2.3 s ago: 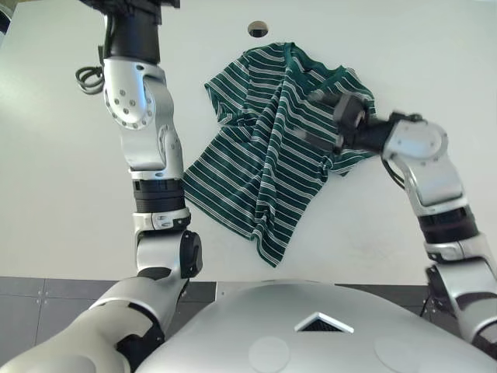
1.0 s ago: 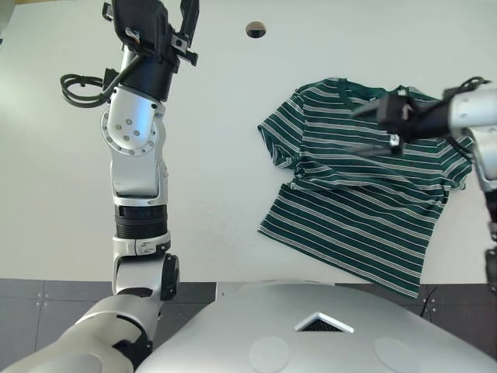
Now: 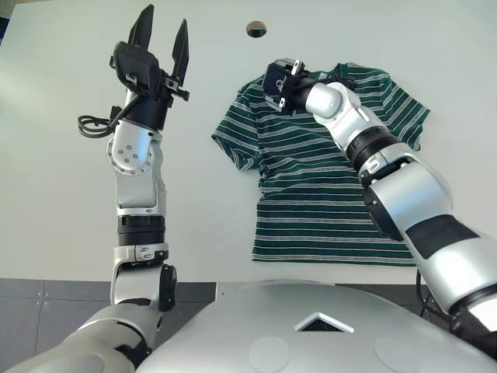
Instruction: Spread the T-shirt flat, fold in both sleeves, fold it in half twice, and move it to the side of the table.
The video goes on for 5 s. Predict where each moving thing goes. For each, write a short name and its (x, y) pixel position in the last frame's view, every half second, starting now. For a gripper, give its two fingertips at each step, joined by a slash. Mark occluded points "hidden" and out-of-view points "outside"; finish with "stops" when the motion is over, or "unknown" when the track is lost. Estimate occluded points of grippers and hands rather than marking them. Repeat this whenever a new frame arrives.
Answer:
green striped T-shirt: (330, 163) (330, 163) (330, 163) (330, 163) (320, 161) (304, 155) stops
left gripper: (151, 5)/(185, 19) (198, 87)/(207, 95) (234, 145)/(225, 148) (234, 137)/(229, 141) (220, 125)/(217, 129) (209, 101)/(206, 105) (234, 98)/(231, 102) (256, 102)/(254, 106) (274, 103)/(261, 107) (282, 77)/(263, 76) (281, 61)/(261, 59)
right gripper: (264, 87)/(262, 95) (309, 37)/(297, 40) (340, 0)/(320, 0) (334, 0)/(314, 1) (334, 8)/(315, 8) (333, 20)/(313, 17) (331, 20)/(311, 17) (353, 7)/(327, 26) (406, 55)/(380, 73) (403, 99)/(385, 108) (399, 88)/(387, 94)

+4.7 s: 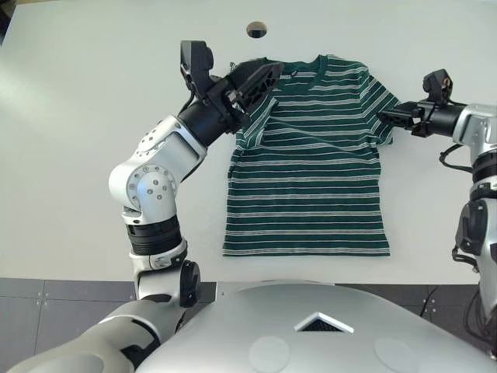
left gripper: (283, 64)/(263, 60) (280, 60)/(260, 58) (278, 58)/(259, 58) (273, 62)/(254, 61) (271, 62)/(252, 61) (271, 61)/(252, 61) (274, 55)/(254, 56) (273, 53)/(254, 55) (254, 82)/(241, 89) (202, 175)/(210, 202) (224, 205)/(219, 230)
right gripper: (391, 108)/(377, 115) (404, 78)/(393, 83) (415, 89)/(398, 98) (403, 103)/(390, 112) (395, 105)/(390, 109) (387, 98)/(382, 103) (366, 84)/(360, 89) (338, 91)/(333, 97) (347, 117)/(340, 126) (394, 203)/(393, 218) (381, 213)/(386, 232)

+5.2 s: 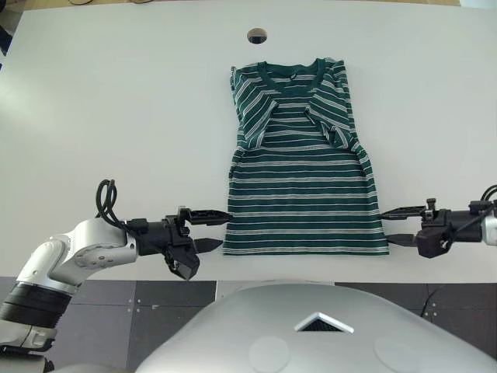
green striped T-shirt: (301, 159) (301, 159) (301, 159) (300, 157) (300, 167) (300, 180) (299, 167) (299, 139) (299, 131) (297, 128) (297, 126)
left gripper: (233, 217)/(223, 242) (249, 236)/(239, 257) (247, 239)/(243, 249) (237, 219)/(235, 224) (238, 238)/(236, 243) (242, 267)/(240, 273) (242, 197)/(240, 202) (233, 98)/(231, 103) (225, 74)/(227, 82) (225, 67)/(232, 83) (264, 74)/(264, 103)
right gripper: (377, 217)/(384, 238) (369, 222)/(378, 241) (363, 234)/(371, 242) (362, 236)/(370, 242) (365, 243)/(371, 248) (368, 251)/(372, 257) (365, 193)/(368, 200) (366, 109)/(366, 116) (361, 85)/(360, 92) (356, 73)/(351, 83) (357, 44)/(345, 66)

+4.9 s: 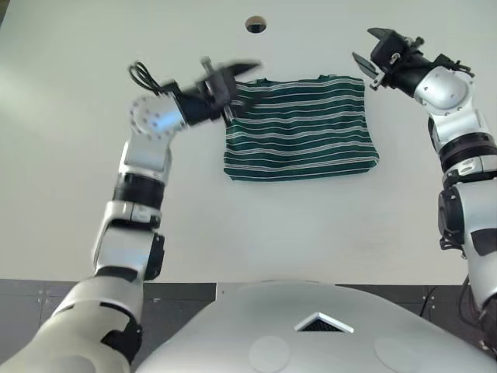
green striped T-shirt: (297, 128) (296, 117) (268, 146) (262, 152) (262, 152) (262, 152) (262, 152) (263, 159) (267, 190) (271, 197) (266, 168)
left gripper: (262, 64)/(264, 96) (271, 117)/(262, 131) (257, 118)/(247, 129) (248, 87)/(241, 110) (207, 162)/(202, 187) (218, 174)/(211, 199) (224, 177)/(218, 194) (224, 190)/(219, 196) (224, 221)/(219, 227) (224, 214)/(219, 221) (218, 157)/(215, 167)
right gripper: (367, 30)/(352, 53) (315, 99)/(317, 120) (276, 154)/(279, 176) (293, 160)/(296, 187) (334, 182)/(338, 210) (320, 176)/(325, 202) (305, 178)/(311, 195) (304, 191)/(310, 195) (317, 210)/(322, 216) (321, 214)/(326, 222) (317, 163)/(318, 173)

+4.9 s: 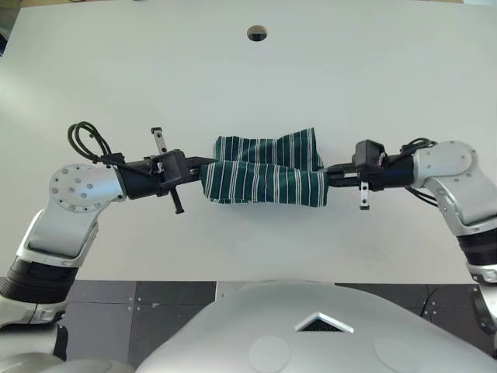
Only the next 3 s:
green striped T-shirt: (266, 169) (266, 165) (264, 147) (265, 151) (289, 143) (350, 125) (412, 106)
left gripper: (218, 161)/(215, 170) (217, 141)/(217, 153) (201, 139)/(204, 144) (169, 116)/(177, 118) (160, 96)/(166, 97) outside outside
right gripper: (318, 171)/(320, 180) (314, 131)/(311, 149) (329, 93)/(318, 102) (305, 89)/(297, 103) (256, 112)/(255, 137) outside outside

